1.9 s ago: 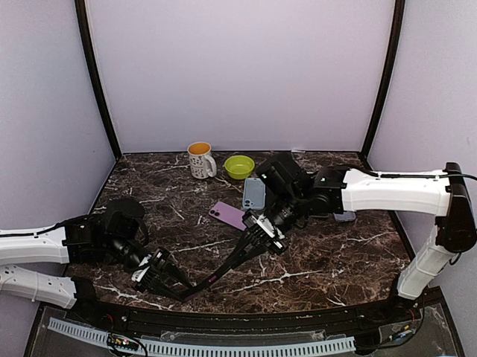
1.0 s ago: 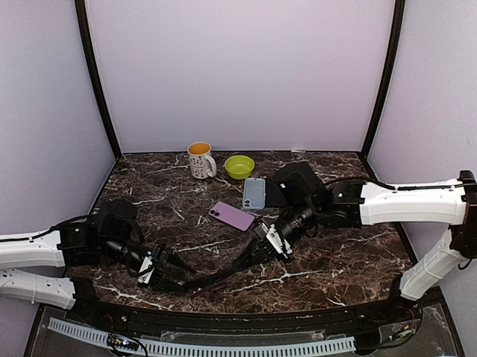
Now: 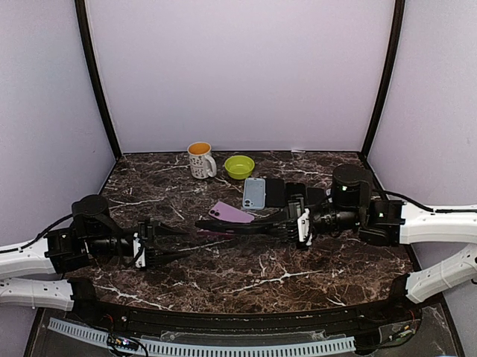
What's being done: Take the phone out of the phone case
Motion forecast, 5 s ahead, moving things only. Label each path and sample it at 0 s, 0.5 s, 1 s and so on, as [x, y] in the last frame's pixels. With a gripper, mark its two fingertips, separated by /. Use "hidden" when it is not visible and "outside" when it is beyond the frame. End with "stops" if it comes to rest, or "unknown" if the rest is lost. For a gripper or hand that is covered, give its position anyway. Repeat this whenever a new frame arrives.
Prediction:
purple phone: [231, 231] [221, 225] [213, 220] [212, 226] [211, 223] [210, 222] [210, 228] [207, 235] [204, 237] [206, 248] [208, 257]
black phone case: [231, 227] [221, 221] [213, 216] [212, 222] [210, 219] [210, 218] [209, 223] [206, 230] [204, 232] [207, 243] [210, 252]
robot's left gripper: [189, 234]/[189, 253] [187, 229]/[188, 248] [182, 224]/[184, 244] [175, 218]/[179, 237] [175, 222]/[178, 235] [175, 226]/[178, 241] [173, 226]/[176, 240] [177, 230]/[179, 244] [177, 232]/[178, 237] [186, 241]/[186, 246] [191, 251]/[190, 256]
robot's right gripper: [253, 230]/[253, 225] [245, 227]/[245, 221] [237, 223]/[237, 217] [235, 229]/[235, 223] [235, 228]/[234, 223] [235, 224]/[235, 218] [236, 230]/[235, 225] [231, 236]/[230, 230] [221, 238]/[220, 232] [239, 265]/[235, 213] [189, 229]/[205, 199]

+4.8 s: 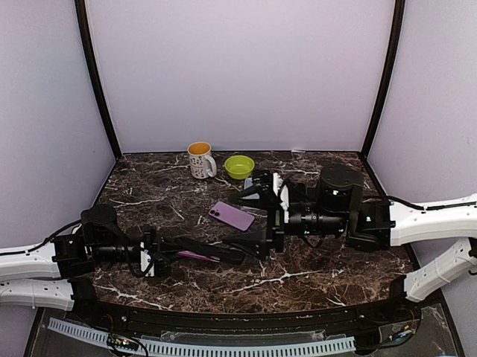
black phone case: [209, 251] [210, 254] [211, 257] [210, 257] [209, 256] [209, 255] [209, 255] [216, 253] [245, 243] [289, 230] [294, 230]
robot's right gripper: [223, 241]/[229, 201] [183, 253]/[198, 225] [186, 254]/[197, 232] [188, 255]/[195, 240] [192, 255]/[196, 245] [197, 257]/[199, 250] [201, 256]/[203, 252] [205, 253]/[207, 249] [244, 221]/[246, 218] [289, 213]/[291, 212] [297, 211]/[299, 211]

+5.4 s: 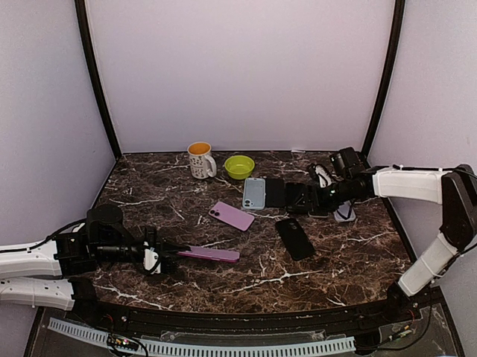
purple phone: [208, 254] [209, 256] [211, 254] [212, 253] [213, 253] [213, 253] [213, 253] [221, 246] [230, 238] [233, 234] [233, 232]
robot's left gripper: [189, 249]/[189, 253] [191, 251]/[191, 256] [193, 249]/[192, 254] [193, 248]/[192, 252] [193, 247]/[192, 252] [193, 247]/[193, 252] [193, 249]/[193, 253] [194, 231]/[194, 261] [189, 219]/[192, 251] stops
robot's right gripper: [293, 205]/[310, 207] [281, 209]/[292, 189] [246, 250]/[250, 220] [232, 265]/[233, 244] [228, 258]/[230, 243] [230, 258]/[231, 248] [232, 259]/[232, 256] [238, 254]/[239, 251] [249, 249]/[250, 246] [248, 242]/[249, 240] [242, 233]/[243, 228]

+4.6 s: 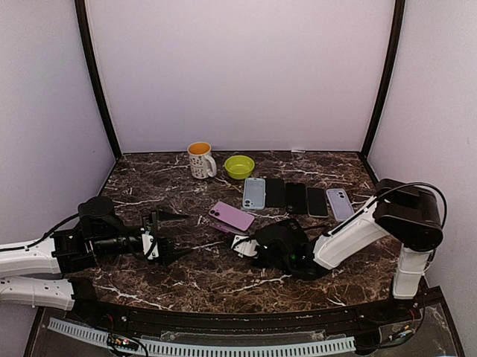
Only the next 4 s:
robot's left gripper: [189, 217]/[192, 249] [188, 216]/[192, 248] [188, 216]/[192, 248] [188, 216]/[192, 247] [176, 197]/[186, 228] [139, 169]/[162, 189] [116, 172]/[143, 179] [111, 190]/[133, 194] [116, 194]/[140, 199]
robot's right gripper: [247, 239]/[248, 236] [240, 236]/[242, 228] [240, 240]/[243, 230] [244, 236]/[249, 224] [273, 190]/[289, 177] [331, 159]/[360, 154] [357, 173]/[385, 175] [364, 191]/[391, 193] [358, 191]/[383, 191]

